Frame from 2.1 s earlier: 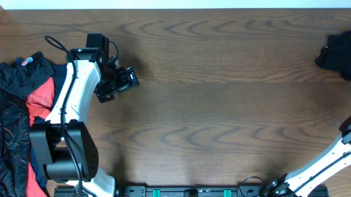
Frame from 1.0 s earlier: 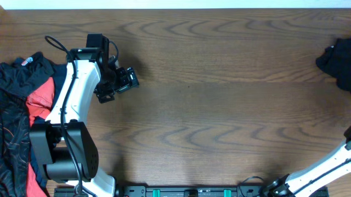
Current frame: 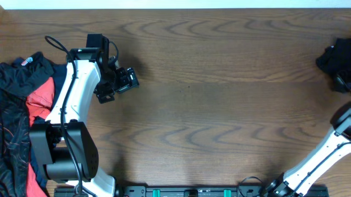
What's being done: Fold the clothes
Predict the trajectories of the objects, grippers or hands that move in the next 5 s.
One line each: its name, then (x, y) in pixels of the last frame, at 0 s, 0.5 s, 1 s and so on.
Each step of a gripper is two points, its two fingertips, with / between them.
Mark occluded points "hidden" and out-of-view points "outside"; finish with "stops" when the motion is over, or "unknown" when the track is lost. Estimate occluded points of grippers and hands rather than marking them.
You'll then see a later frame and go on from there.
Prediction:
robot's right gripper: (335, 88)/(335, 88) (342, 85)/(342, 85) outside outside (338, 43)/(344, 47) (339, 29)/outside (331, 59)/outside (329, 64)/outside (329, 64)/outside (329, 64)/outside (333, 69)/outside

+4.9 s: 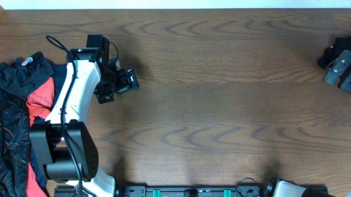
robot's left gripper: (114, 95)/(138, 86) (114, 95)/(138, 86) (114, 95)/(138, 86) (114, 95)/(138, 86) (114, 95)/(138, 86) (115, 95)/(138, 86) (115, 95)/(138, 86) (115, 95)/(138, 86) (115, 95)/(138, 86) (115, 95)/(138, 86) (108, 70)/(132, 62)
robot's right gripper: (331, 66)/outside (341, 87)/outside (341, 98)/outside (316, 129)/outside (319, 150)/outside (273, 114)/(307, 109) (251, 114)/(278, 112) (246, 116)/(272, 114) stops

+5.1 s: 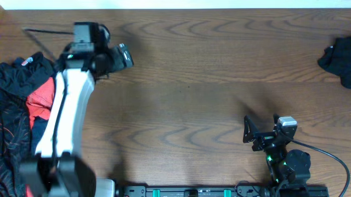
robot's left gripper: (103, 58)/(128, 51) (60, 52)/(95, 42) (39, 96)/(75, 82) (55, 108)/(86, 96) (64, 111)/(93, 100) (71, 112)/(98, 102) (80, 110)/(110, 104) (89, 106)/(119, 106) (82, 103)/(115, 102) (89, 107)/(120, 106) (90, 108)/(121, 107)

